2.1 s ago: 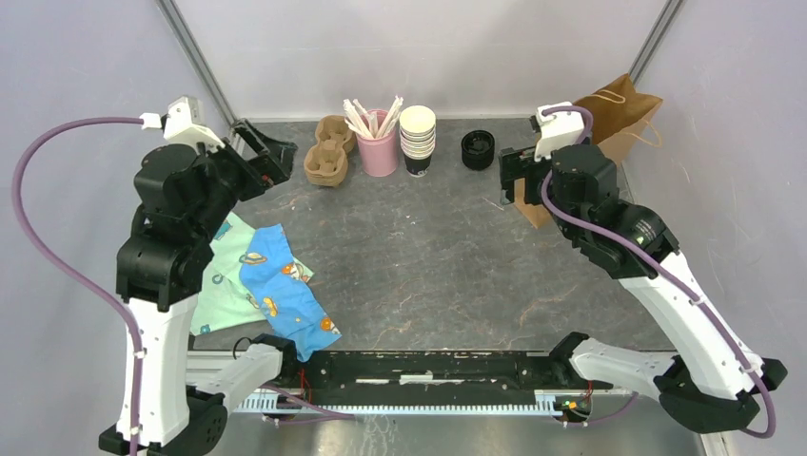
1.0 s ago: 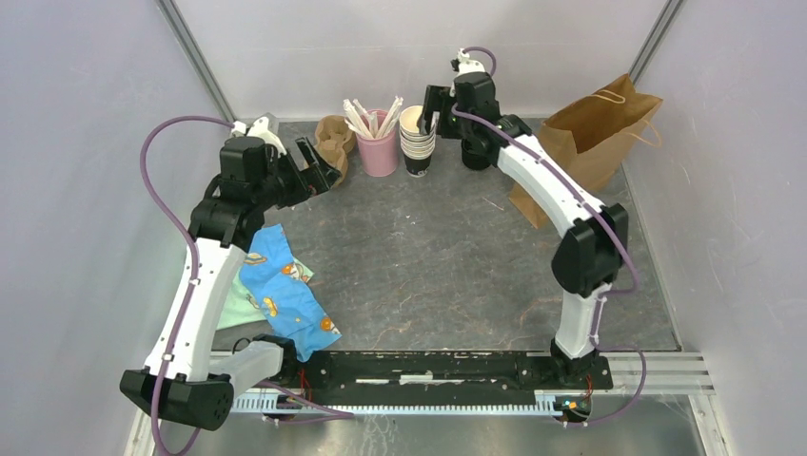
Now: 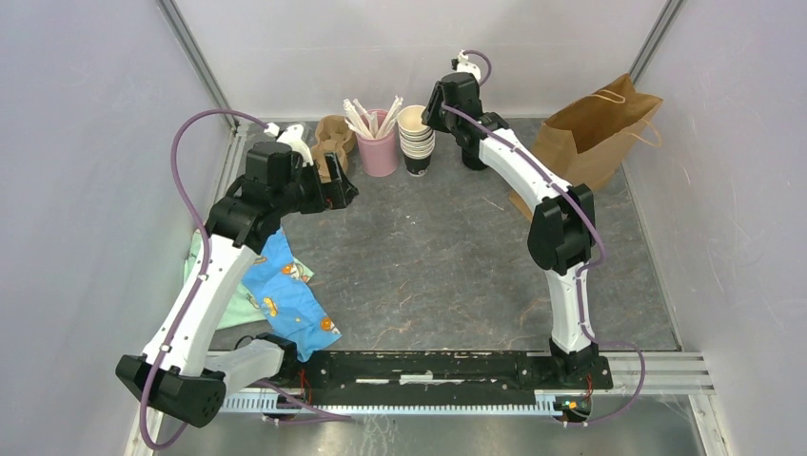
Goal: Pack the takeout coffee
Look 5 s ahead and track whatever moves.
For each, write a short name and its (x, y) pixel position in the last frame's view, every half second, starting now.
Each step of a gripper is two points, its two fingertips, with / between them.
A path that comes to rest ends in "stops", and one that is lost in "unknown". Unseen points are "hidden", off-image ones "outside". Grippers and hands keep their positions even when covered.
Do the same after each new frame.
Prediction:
paper coffee cup: (415, 127) (414, 127) (420, 122) (427, 115) (433, 163) (439, 227) (445, 291) (447, 307) stops
robot's left gripper: (322, 195)/(355, 190) (320, 192)/(354, 188) (320, 190)/(354, 186) (321, 189)/(355, 184) (336, 191)/(367, 181) (349, 219)/(375, 201) (351, 224)/(375, 204) (355, 226)/(379, 206) (352, 218)/(379, 203) (346, 218)/(377, 210) (347, 221)/(378, 216)
robot's right gripper: (425, 114)/(435, 116) (429, 116)/(432, 117) (438, 105)/(438, 105) (446, 89)/(446, 89) (438, 241)/(438, 241) (436, 280)/(436, 280) (452, 287)/(452, 287) (450, 280)/(456, 273) (458, 183)/(482, 174) (460, 133)/(484, 126) (479, 137)/(501, 129)

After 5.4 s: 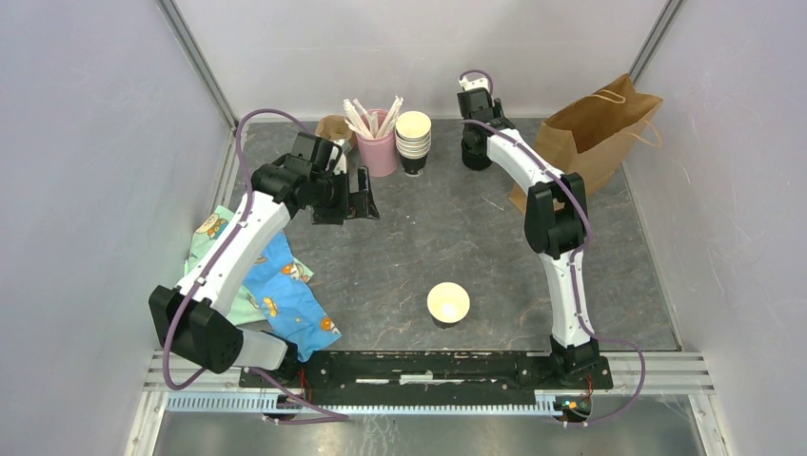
robot's right gripper: (488, 135)/(504, 131) (491, 134)/(498, 132) (491, 138)/(497, 137) (493, 138)/(495, 138) (492, 134)/(494, 134) (492, 136)/(493, 135) (494, 138)/(499, 137) (480, 137)/(495, 133) (459, 148)/(472, 144) (462, 153)/(467, 151) (461, 151)/(465, 150)

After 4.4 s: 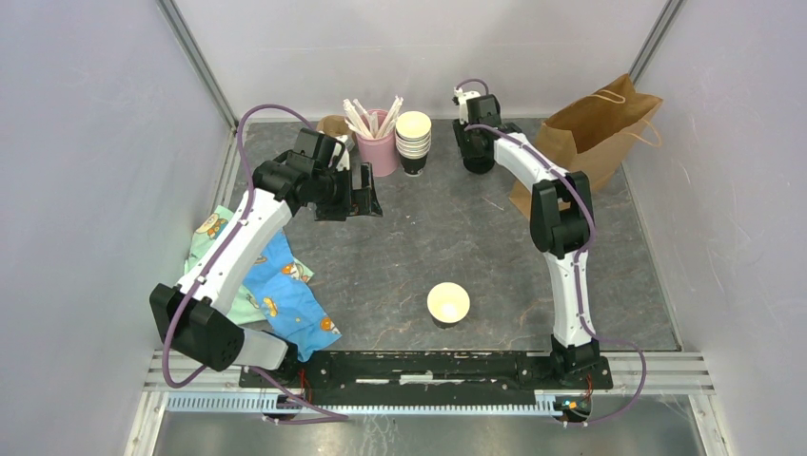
black cup lid: (477, 146) (477, 146) (477, 144) (475, 134) (470, 134) (427, 201) (418, 217) (419, 217) (419, 215) (403, 159) (403, 133)
robot's left gripper: (348, 218)/(381, 214) (349, 218)/(381, 214) (349, 217)/(381, 213) (349, 217)/(381, 213) (351, 212)/(383, 207) (373, 191)/(398, 178) (396, 193)/(422, 188) (405, 213)/(420, 213) (409, 213)/(411, 213) (385, 172)/(387, 171) (401, 134)/(401, 132)
robot's right gripper: (461, 152)/(469, 149) (461, 151)/(466, 150) (462, 149)/(464, 148) (461, 144)/(463, 144) (461, 133)/(463, 133) (420, 221)/(421, 220) (413, 235)/(414, 233) (416, 233)/(416, 232) (416, 235)/(418, 230) (434, 181)/(463, 153) (428, 137)/(431, 138)

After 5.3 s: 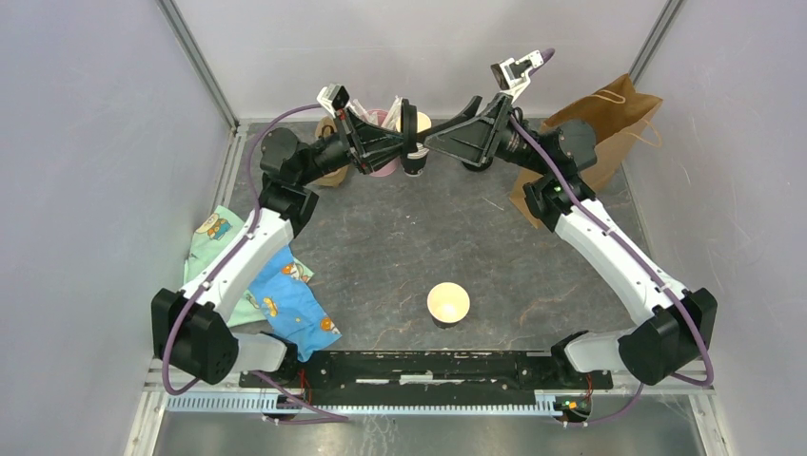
black cup lid: (409, 127) (413, 131) (416, 135) (419, 137) (428, 146) (441, 160) (450, 200) (449, 263) (451, 283) (454, 300) (452, 300)
robot's left gripper: (413, 140)/(412, 139) (418, 144)/(418, 142) (420, 145)/(419, 143) (421, 147)/(421, 145) (428, 152)/(427, 150) (428, 165)/(426, 149) (378, 205)/(392, 180) (372, 224)/(391, 200) (361, 227)/(383, 205) stops
robot's right gripper: (425, 139)/(417, 136) (422, 142)/(420, 136) (423, 140)/(422, 135) (427, 141)/(426, 136) (427, 139)/(424, 135) (425, 145)/(426, 141) (461, 202)/(481, 191) (434, 267)/(453, 243) (438, 290)/(454, 264) (444, 308)/(459, 282) (437, 309)/(451, 283)

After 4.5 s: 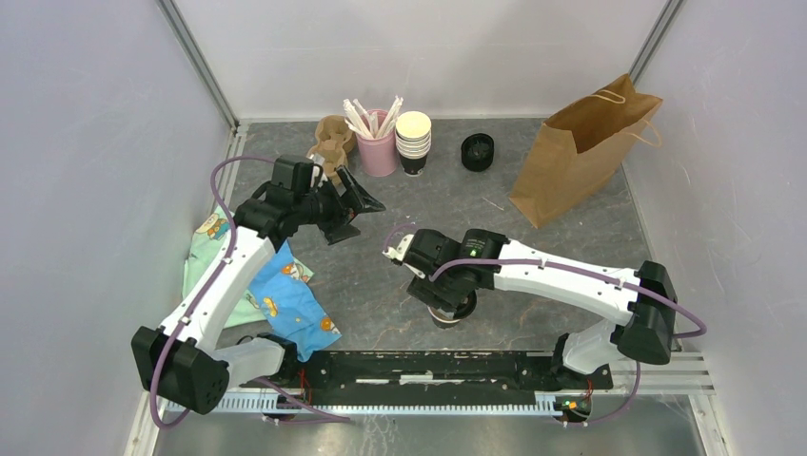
robot's left gripper: (361, 230)/(383, 208) (362, 230)/(383, 209) (362, 230)/(383, 209) (362, 231)/(384, 209) (400, 254)/(418, 243) (422, 290)/(430, 287) (424, 309)/(429, 307) (425, 308)/(430, 306) (424, 308)/(427, 307) (419, 306)/(426, 304) (404, 302)/(424, 298)
robot's right gripper: (444, 308)/(459, 282) (437, 309)/(451, 283) (438, 311)/(453, 286) (437, 314)/(454, 282) (457, 273)/(481, 254) (472, 293)/(481, 289) (467, 296)/(473, 293) (468, 299)/(472, 297) (467, 300)/(471, 299) (462, 297)/(466, 294) (458, 277)/(468, 271)

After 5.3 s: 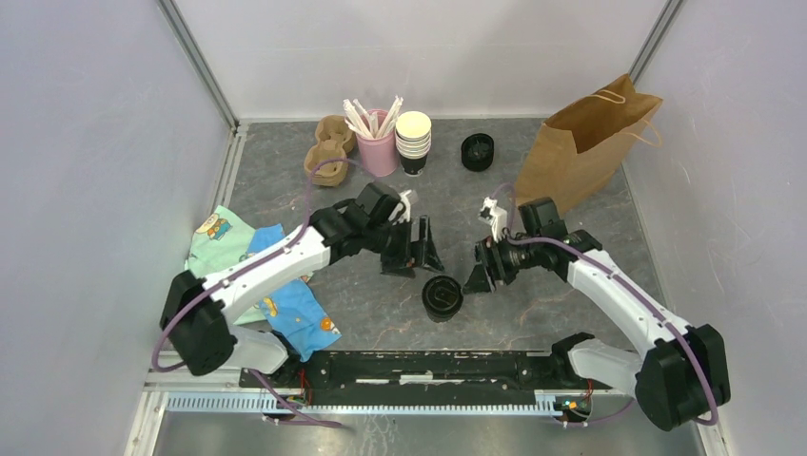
paper coffee cup: (441, 299) (437, 302) (430, 307) (430, 304) (430, 302) (430, 302) (430, 302) (426, 302) stops
black cup lid: (441, 293) (437, 298) (430, 304) (430, 298) (430, 296) (430, 296) (430, 296) (426, 296) stops
robot's left gripper: (416, 275)/(442, 271) (430, 277)/(448, 276) (415, 287)/(435, 285) (409, 291)/(431, 287) (409, 295)/(424, 293) (410, 298)/(420, 296) (410, 301)/(420, 297) (403, 287)/(416, 282) (401, 295)/(410, 291) stops
robot's right gripper: (461, 291)/(474, 281) (458, 306)/(465, 302) (455, 286)/(465, 282) (449, 304)/(460, 297) (446, 304)/(454, 301) (444, 303)/(451, 303) (444, 303)/(449, 302) stops

